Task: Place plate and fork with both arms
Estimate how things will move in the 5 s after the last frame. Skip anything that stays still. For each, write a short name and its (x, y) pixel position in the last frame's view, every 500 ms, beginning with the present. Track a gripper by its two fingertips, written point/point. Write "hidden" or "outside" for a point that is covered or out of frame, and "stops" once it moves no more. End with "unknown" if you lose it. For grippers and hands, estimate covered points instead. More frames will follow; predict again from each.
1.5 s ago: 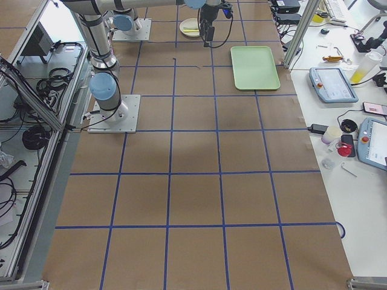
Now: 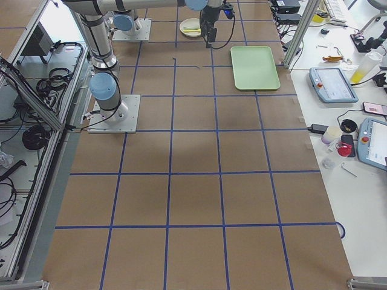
white round plate: (192, 27) (192, 27) (192, 27) (192, 27) (192, 27) (192, 27) (192, 27) (193, 27) (196, 26) (201, 24) (209, 19)
yellow plastic fork: (192, 30) (192, 30) (192, 30) (192, 30) (192, 30) (192, 30) (192, 30) (193, 30) (196, 29) (200, 26) (208, 22)
robot's left gripper: outside/(206, 3) outside/(206, 2) outside outside (195, 4)/(197, 10) (189, 13)/(191, 18) (187, 18)/(189, 22) (187, 22)/(188, 23) (191, 20)/(191, 20) (197, 16)/(197, 16) (208, 13)/(208, 13)
robot's right gripper: (203, 37)/(208, 48) (203, 37)/(207, 48) (203, 39)/(208, 50) (204, 40)/(209, 51) (204, 41)/(209, 52) (204, 42)/(209, 52) (203, 44)/(207, 54) stops

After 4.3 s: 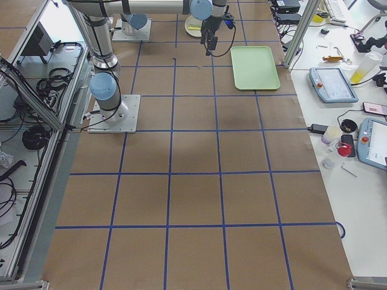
white round plate: (197, 26) (205, 21) (217, 22) (236, 36) (255, 50) (257, 55) (255, 59) (253, 63) stops
yellow plastic fork: (197, 28) (205, 24) (216, 26) (236, 40) (255, 55) (257, 60) (255, 63) (253, 67) stops
pale green spoon: (197, 25) hidden hidden hidden (255, 54) (253, 57) (251, 60) (249, 63) stops
robot's left gripper: (194, 17)/(195, 18) (201, 13)/(202, 13) (218, 18)/(219, 18) (234, 31)/(235, 31) (247, 43)/(247, 44) (248, 53)/(248, 53) (246, 56)/(246, 56) (245, 56)/(245, 56) (245, 47)/(248, 49) (235, 24)/(239, 30) (221, 7)/(223, 15)
robot's right gripper: (202, 45)/(207, 55) (203, 46)/(208, 56) (203, 45)/(208, 55) (203, 45)/(208, 55) (202, 45)/(207, 55) (202, 45)/(207, 55) (202, 45)/(207, 56) (202, 45)/(207, 55) (207, 44)/(212, 54) (221, 49)/(225, 60) (229, 52)/(233, 63)

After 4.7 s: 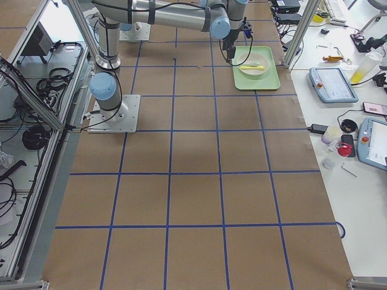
robot's left gripper: (229, 16)/(232, 23) (217, 5)/(219, 12) (210, 3)/(211, 11) (209, 2)/(210, 11) (208, 3)/(209, 11) stops
robot's right gripper: (224, 51)/(228, 62) (234, 53)/(237, 64) (237, 56)/(240, 67) (244, 56)/(247, 65) (248, 59)/(249, 65) (248, 63)/(249, 68) (247, 65)/(247, 71) stops

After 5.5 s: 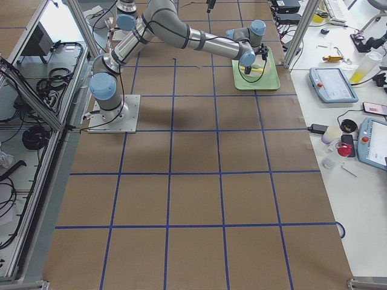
yellow plastic fork: (252, 69) (252, 69) (252, 69) (251, 66) (251, 72) (251, 78) (251, 83) stops
robot's right gripper: (245, 67)/(245, 74) (245, 67)/(245, 74) (245, 68)/(246, 72) (245, 68)/(245, 69) (247, 60)/(247, 62) (249, 77)/(249, 78) (244, 86)/(244, 87) (246, 86)/(246, 87) (244, 84)/(245, 85) (242, 78)/(244, 84) (235, 63)/(238, 71)

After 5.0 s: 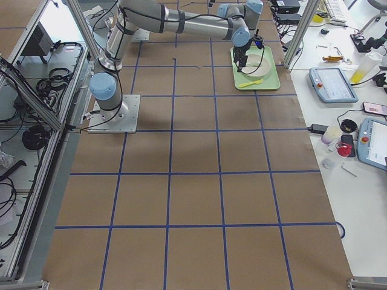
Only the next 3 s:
robot's left gripper: outside/(209, 8) outside outside outside outside/(208, 0) stops
robot's right gripper: (236, 64)/(239, 73) (221, 45)/(224, 55) (210, 35)/(214, 46) (207, 38)/(209, 49) (209, 39)/(212, 50) (209, 39)/(212, 50) (210, 36)/(212, 47)

